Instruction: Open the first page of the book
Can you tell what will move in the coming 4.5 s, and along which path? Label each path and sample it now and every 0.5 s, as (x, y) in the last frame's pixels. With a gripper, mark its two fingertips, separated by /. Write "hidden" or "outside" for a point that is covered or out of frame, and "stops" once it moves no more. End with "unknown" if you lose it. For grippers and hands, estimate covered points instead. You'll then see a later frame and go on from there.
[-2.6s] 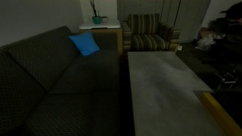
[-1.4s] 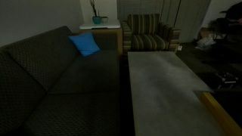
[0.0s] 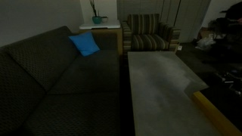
black book with yellow spine: (229, 110) (226, 109) (224, 108) (221, 107) (217, 110) (213, 113) (210, 114) stops
black robot gripper: outside outside outside (228, 88)/(226, 86) (216, 95)/(214, 93) (209, 108)/(207, 104) (209, 112)/(207, 108) (209, 100)/(205, 96) (208, 88)/(202, 83) (208, 82)/(201, 77)

